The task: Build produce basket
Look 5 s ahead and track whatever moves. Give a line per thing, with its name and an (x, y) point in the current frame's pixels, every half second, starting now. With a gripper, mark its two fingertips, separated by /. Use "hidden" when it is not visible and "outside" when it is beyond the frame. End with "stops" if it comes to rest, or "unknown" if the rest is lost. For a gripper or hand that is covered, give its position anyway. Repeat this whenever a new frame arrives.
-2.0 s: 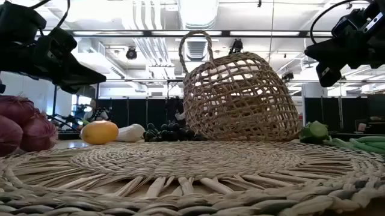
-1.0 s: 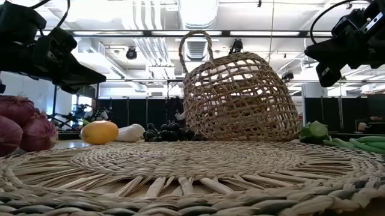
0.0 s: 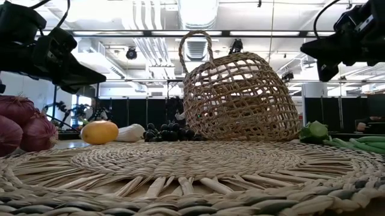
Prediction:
woven wicker basket: (241, 96) (241, 96) (241, 96) (241, 96) (241, 96) (239, 96) (239, 97) (239, 97) (239, 96) (238, 93) (217, 77)
right gripper: (300, 48)/(301, 50) (256, 34)/(259, 39) (212, 20)/(217, 28) (179, 24)/(188, 29) (189, 13)/(199, 18) (197, 29)/(207, 35) (196, 34)/(204, 41) (194, 33)/(200, 42) (191, 38)/(197, 46) (190, 30)/(194, 33) outside

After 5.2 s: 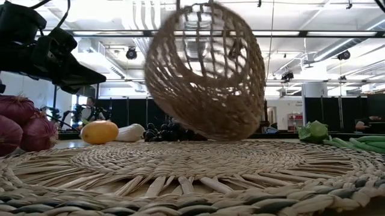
woven wicker basket: (206, 70) (195, 71) (183, 72) (188, 67) (192, 64) (189, 71) (189, 71) (186, 71) (182, 71) stops
round woven placemat: (189, 171) (199, 169) (209, 167) (214, 163) stops

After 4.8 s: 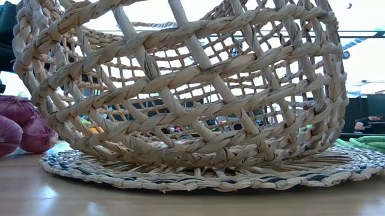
red apple: hidden hidden hidden hidden hidden hidden hidden hidden hidden (143, 19) (144, 40)
right gripper: outside outside outside outside outside outside outside outside outside (117, 27)/(171, 12) (124, 44)/(168, 33)

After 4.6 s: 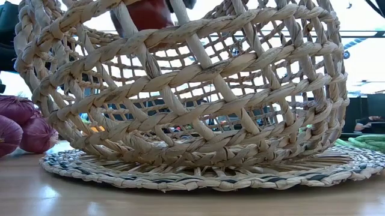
woven wicker basket: (182, 71) (182, 71) (181, 71) (180, 71) (186, 71) (194, 71) stops
round woven placemat: (215, 164) (215, 164) (215, 164) (215, 164) (219, 163) (225, 162) stops
red apple: (143, 19) (144, 45) (145, 70) (147, 100) (149, 116) (151, 113) (148, 93) (144, 89) (137, 87) (133, 85) (134, 86)
right gripper: (117, 27)/(171, 12) (125, 48)/(167, 39) (134, 69)/(163, 65) (138, 98)/(159, 94) (139, 115)/(158, 109) (141, 111)/(159, 106) (137, 88)/(157, 87) (130, 82)/(156, 82) (120, 76)/(155, 79) (106, 72)/(155, 76) (109, 76)/(156, 78)

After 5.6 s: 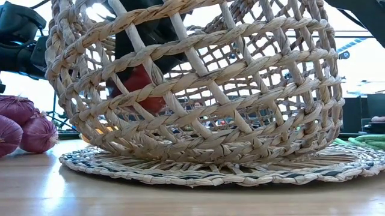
round woven placemat: (226, 161) (226, 161) (226, 161) (226, 161) (226, 161) (224, 158) (223, 155) stops
red apple: (138, 90) (156, 116) (158, 119) (158, 119) (158, 120) (161, 119) (164, 118) stops
corn in green husk: (313, 133) (313, 133) (313, 133) (313, 133) (313, 133) (313, 133) (313, 133) (313, 133) (313, 133) (313, 132) (313, 123)
right gripper: (119, 85)/(156, 83) (128, 93)/(165, 85) (131, 25)/(161, 30) outside outside outside outside (279, 74)/(311, 77) (284, 111)/(312, 114) (289, 128)/(312, 129) (291, 123)/(310, 123)

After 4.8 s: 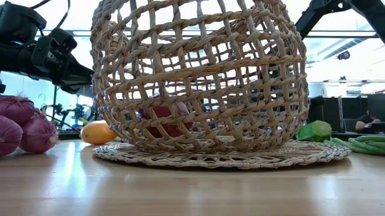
red apple: (165, 117) (165, 117) (165, 117) (165, 117) (165, 117) (164, 117) (160, 118) (158, 117) stops
corn in green husk: (313, 132) (313, 113) (253, 0) hidden (171, 13) (138, 37) (128, 53) (129, 53) stops
right gripper: (292, 133)/(312, 133) (290, 112)/(309, 112) outside outside outside (120, 14)/(140, 14) (108, 31)/(128, 35) (107, 38)/(128, 41) (106, 43)/(130, 44) outside outside

